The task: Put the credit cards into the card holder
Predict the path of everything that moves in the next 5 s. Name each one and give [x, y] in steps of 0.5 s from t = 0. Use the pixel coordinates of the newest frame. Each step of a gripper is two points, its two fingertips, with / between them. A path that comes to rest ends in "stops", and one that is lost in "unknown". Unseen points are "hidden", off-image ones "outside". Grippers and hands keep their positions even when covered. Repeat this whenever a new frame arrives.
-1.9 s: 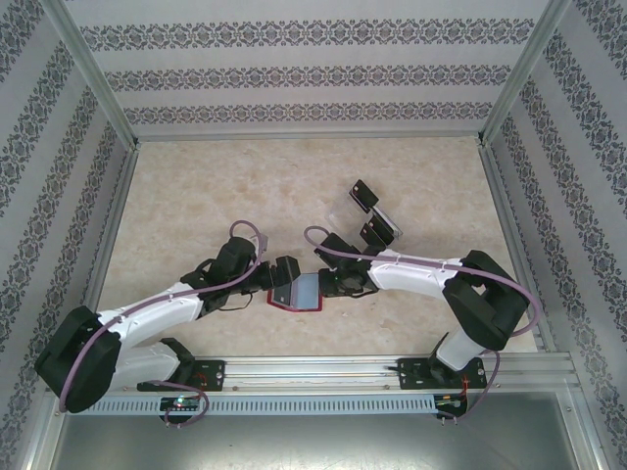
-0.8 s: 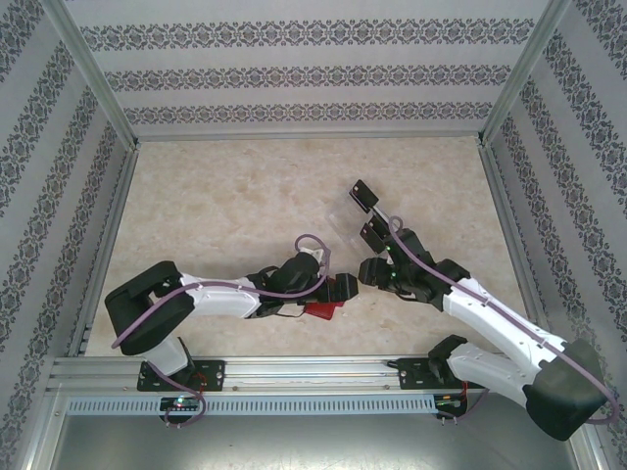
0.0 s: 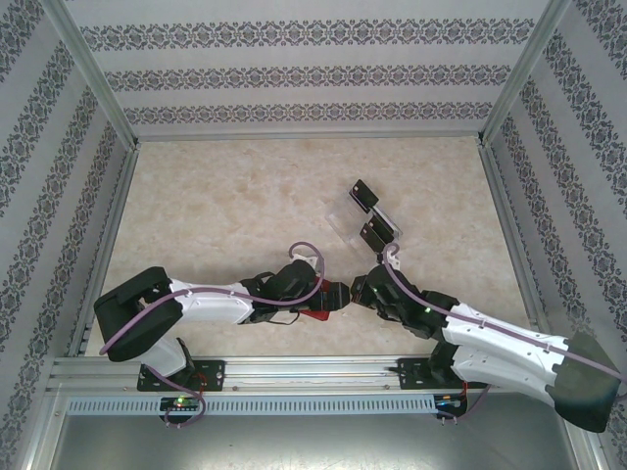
robot's left gripper: [319, 295]/[347, 294] [331, 264]/[356, 260] [291, 241]/[317, 233] [270, 254]/[298, 246] [267, 261]/[299, 257] [257, 255]/[291, 255] [267, 257]/[300, 262] [278, 269]/[309, 275] stops
robot's right gripper: [353, 286]/[354, 286] [355, 299]/[369, 305] [333, 302]/[349, 304] [338, 291]/[344, 292] [333, 269]/[344, 270] [318, 296]/[325, 295] [320, 307]/[325, 307] [319, 306]/[324, 307] [328, 295]/[334, 296] [340, 288]/[354, 289] [333, 285]/[346, 286]

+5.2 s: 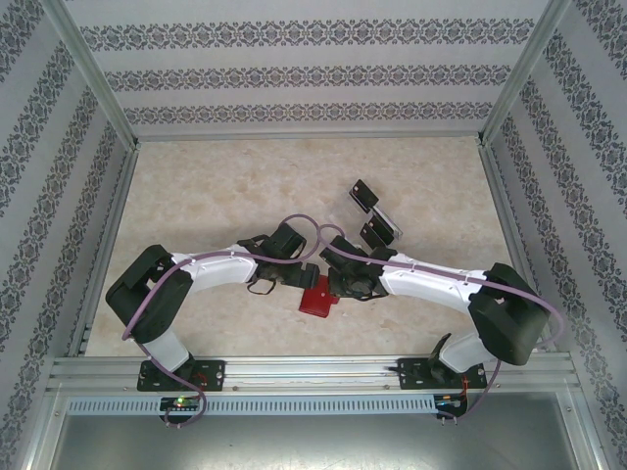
robot's right gripper: [335, 287]/[344, 287] [329, 286]/[340, 287] [330, 290]/[338, 290] [334, 288]/[337, 288] [331, 289]/[340, 289] [334, 291]/[339, 291] [333, 287]/[334, 287] [324, 289]/[324, 289] [323, 288]/[329, 289] stops

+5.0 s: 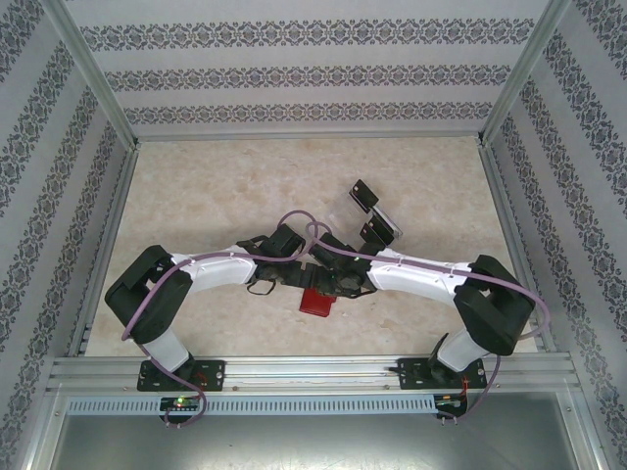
robot's left gripper: [280, 272]/[311, 278] [280, 272]/[311, 278] [280, 272]/[311, 278] [280, 272]/[311, 278] [280, 272]/[311, 278] [280, 271]/[311, 276] [263, 267]/[296, 268] [269, 281]/[301, 284] [269, 276]/[301, 278] [274, 270]/[305, 272] [274, 273]/[306, 276]
robot's right gripper: [323, 287]/[332, 288] [331, 288]/[331, 288] [327, 286]/[327, 286] [322, 288]/[323, 288] [323, 291]/[324, 291] [324, 289]/[324, 289] [326, 284]/[327, 284] [327, 275]/[328, 276] [329, 280]/[329, 280] stops

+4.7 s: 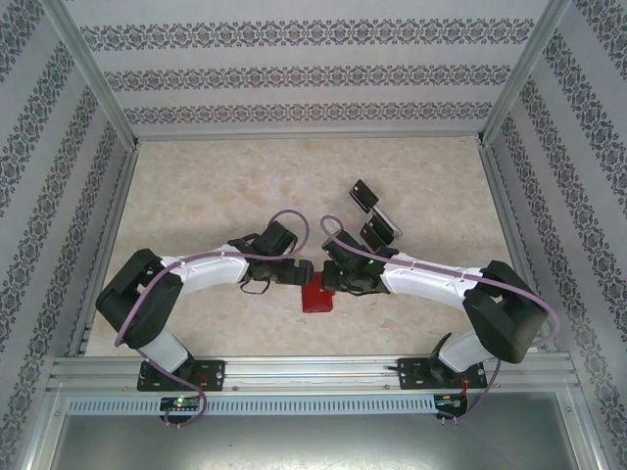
robot's left gripper: [275, 273]/[306, 276] [274, 273]/[305, 276] [274, 273]/[306, 278] [273, 273]/[306, 279] [274, 273]/[306, 279] [273, 273]/[306, 279] [273, 273]/[306, 279] [272, 271]/[305, 278] [247, 214]/[282, 213] [169, 219]/[207, 216] [180, 227]/[215, 226]
robot's right gripper: [328, 280]/[329, 280] [324, 283]/[325, 283] [322, 286]/[323, 286] [319, 288]/[320, 288] [319, 287]/[319, 287] [319, 287]/[319, 287] [318, 289]/[319, 289] [318, 286]/[338, 287] [357, 209]/[390, 219] [446, 199]/[480, 218] [430, 220]/[464, 230]

